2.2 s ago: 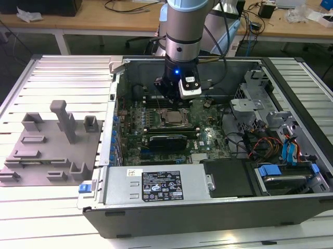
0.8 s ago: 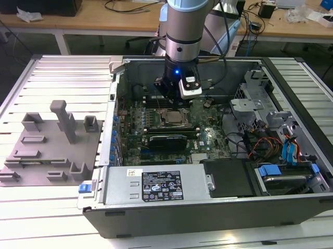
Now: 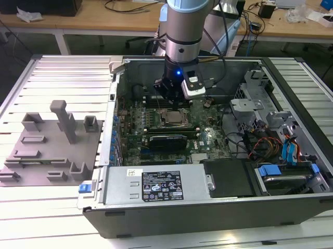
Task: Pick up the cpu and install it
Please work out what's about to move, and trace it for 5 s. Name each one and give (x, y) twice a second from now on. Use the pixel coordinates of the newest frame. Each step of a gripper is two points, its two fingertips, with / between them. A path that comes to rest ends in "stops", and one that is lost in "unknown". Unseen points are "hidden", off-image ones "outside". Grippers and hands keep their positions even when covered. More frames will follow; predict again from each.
gripper: (175, 110)/(175, 110) (175, 110)/(175, 110) (173, 110)/(173, 110) (170, 111)/(170, 111) (167, 113)/(167, 113) (167, 115)/(167, 115) (166, 117)/(166, 117) (164, 118)/(164, 118) stops

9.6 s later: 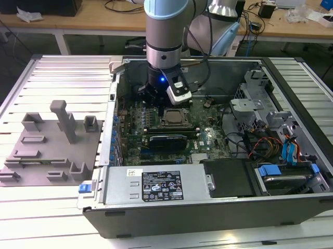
gripper: (161, 115)/(161, 115) (166, 115)/(166, 115) (174, 115)/(174, 115) (176, 114)/(176, 114) (176, 113)/(176, 113) (176, 113)/(176, 113) (175, 113)/(175, 113) (174, 113)/(174, 113) (172, 113)/(172, 113) (170, 113)/(170, 113) (167, 113)/(167, 113)

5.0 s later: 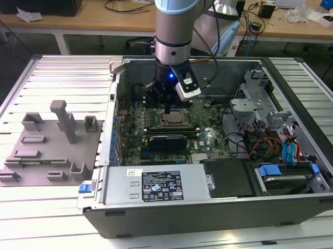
gripper: (167, 113)/(167, 113) (163, 113)/(163, 113) (157, 113)/(157, 113) (153, 113)/(153, 113) (149, 113)/(149, 113) (148, 112)/(148, 112) (148, 110)/(148, 110) (148, 106)/(148, 106) (148, 103)/(148, 103) (148, 99)/(148, 99) (148, 99)/(148, 99)

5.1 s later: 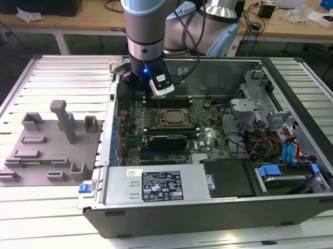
thin metal CPU socket lever: (158, 102) (158, 102) (158, 102) (159, 102) (163, 102) (165, 103) (166, 104) (167, 104) stops
gripper: (148, 99)/(148, 99) (149, 98)/(149, 98) (151, 98)/(151, 98) (155, 98)/(154, 98) (159, 98)/(159, 98) (163, 98)/(162, 98) (163, 99)/(163, 99) (164, 101)/(164, 101) (166, 102)/(166, 102) (169, 103)/(168, 103) (171, 103)/(170, 103)

